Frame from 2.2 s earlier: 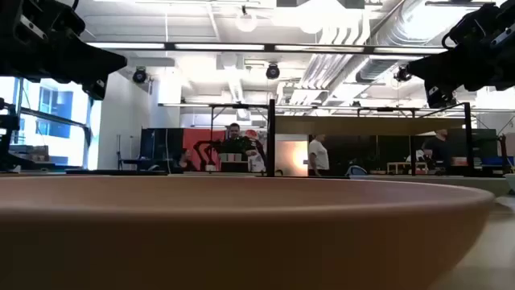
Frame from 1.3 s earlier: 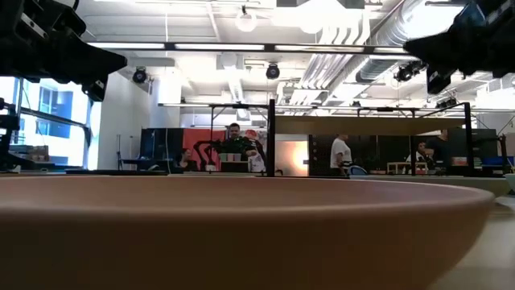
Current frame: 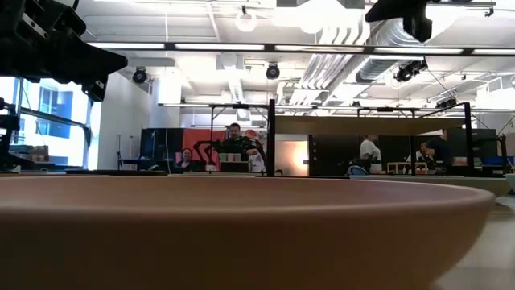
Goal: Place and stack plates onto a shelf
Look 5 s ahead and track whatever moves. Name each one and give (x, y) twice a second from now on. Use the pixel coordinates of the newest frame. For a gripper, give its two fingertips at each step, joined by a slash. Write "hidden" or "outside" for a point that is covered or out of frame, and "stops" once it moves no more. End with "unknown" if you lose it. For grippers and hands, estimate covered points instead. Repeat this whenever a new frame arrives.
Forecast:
cream plate: (430, 188) (430, 188) (430, 188) (430, 188) (430, 188) (430, 188) (424, 176) (417, 160) (406, 140) (385, 105) (365, 62)
robot's right gripper: (365, 24)/(365, 24) (363, 52)/(363, 52) (371, 78)/(373, 82) (384, 132)/(391, 138) (393, 174)/(400, 176) (395, 189)/(401, 190) (400, 191)/(400, 191) (381, 143)/(381, 143) (362, 109)/(362, 109) (341, 61)/(341, 61) (333, 10)/(333, 10)

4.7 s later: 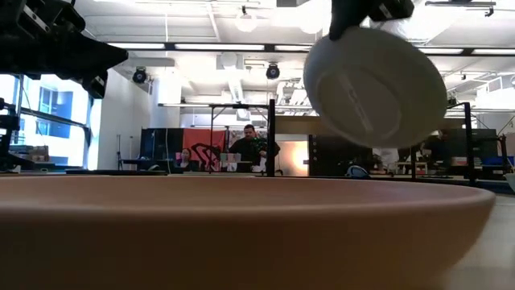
cream plate: (375, 88) (359, 45) (359, 53) (361, 65) (367, 70) (372, 62) (377, 55) (383, 84) (389, 103) (392, 110) (396, 113)
robot's left gripper: (127, 55)/(127, 55) (128, 56)/(128, 56) (131, 56)/(131, 56) (132, 35)/(132, 35) (135, 41)/(135, 41) (136, 45)/(136, 45) (136, 47)/(136, 47) stops
robot's right gripper: (337, 38)/(337, 38) (333, 5)/(333, 5) (340, 31)/(340, 31) (340, 52)/(340, 52) (348, 66)/(348, 66) (344, 49)/(344, 49) (357, 40)/(357, 40) (366, 70)/(366, 70) (378, 98)/(378, 98) (381, 111)/(381, 111) (387, 113)/(387, 113)

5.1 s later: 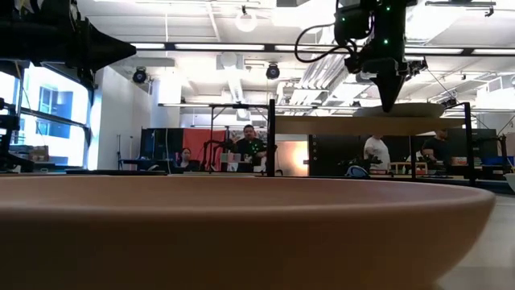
robot's left gripper: (136, 50)/(136, 50) (136, 50)/(136, 50) (136, 52)/(136, 52) (135, 42)/(135, 42) (134, 8)/(134, 8) outside (164, 20)/(164, 20) (167, 82)/(170, 82) (150, 129)/(155, 128) (142, 148)/(147, 148) (138, 159)/(143, 159)
robot's right gripper: (388, 113)/(388, 113) (388, 113)/(390, 113) (381, 104)/(383, 105) (353, 66)/(356, 70) (334, 24)/(337, 32) (331, 18)/(335, 27) (330, 11)/(333, 20) stops

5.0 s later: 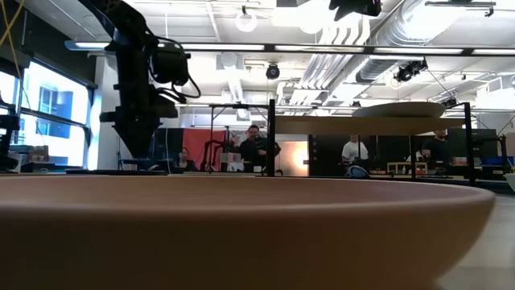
black plate: (117, 177) (117, 177) (117, 177) (117, 175) (120, 166) (136, 141) (168, 98) (210, 50) (249, 38) (258, 35) (264, 29)
robot's left gripper: (138, 159)/(143, 159) (133, 171)/(138, 172) (131, 180)/(136, 182) (132, 181)/(132, 181) (139, 158)/(139, 158) (138, 127)/(138, 127) (149, 91)/(149, 91) (169, 42)/(169, 42) (205, 48)/(205, 48) (215, 46)/(215, 46) (224, 40)/(223, 40)
robot's right gripper: (332, 12)/(335, 20) (334, 13)/(336, 21) (334, 13)/(336, 21) (334, 13)/(336, 21) (333, 15)/(337, 23) (332, 19)/(337, 27) (331, 13)/(338, 21) outside/(339, 5) (319, 15)/(328, 22) (311, 33)/(320, 39) (314, 36)/(314, 37)

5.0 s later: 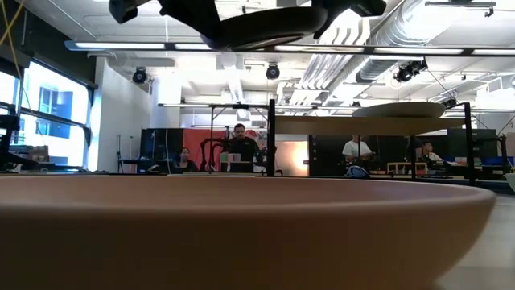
black plate: (264, 29) (271, 36) (292, 54) (315, 47) (338, 50) (358, 49) (384, 66) (395, 86) (395, 98) (394, 103) (394, 104)
robot's left gripper: (224, 40)/(223, 40) (224, 40)/(217, 45) (214, 38)/(205, 43) (217, 51)/(213, 54) (218, 67)/(217, 70) (215, 78)/(216, 81) (212, 82)/(214, 85) stops
robot's right gripper: (314, 36)/(314, 37) (316, 37)/(316, 37) (332, 46)/(332, 46) (347, 41)/(347, 41) (366, 44)/(366, 44) (389, 46)/(389, 46) (423, 65)/(423, 65) (433, 88)/(433, 88) (429, 97)/(429, 97) (430, 101)/(430, 101) (426, 100)/(433, 102)

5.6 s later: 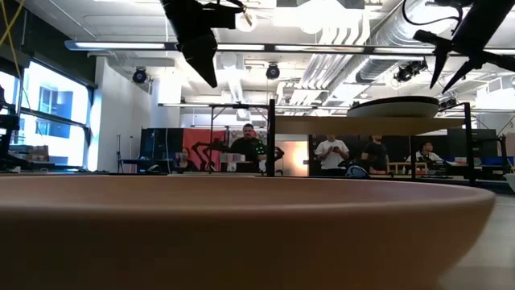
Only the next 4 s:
robot's left gripper: (214, 84)/(216, 87) (200, 93)/(202, 94) (168, 100)/(173, 101) (162, 99)/(166, 97) (157, 83)/(157, 75) (152, 58)/(153, 44) (154, 75)/(159, 62) (169, 136)/(176, 128) (174, 178)/(183, 173)
robot's right gripper: (431, 89)/(440, 93) (387, 51)/(391, 57) outside outside outside/(380, 6) outside/(407, 10) outside/(418, 3) outside outside

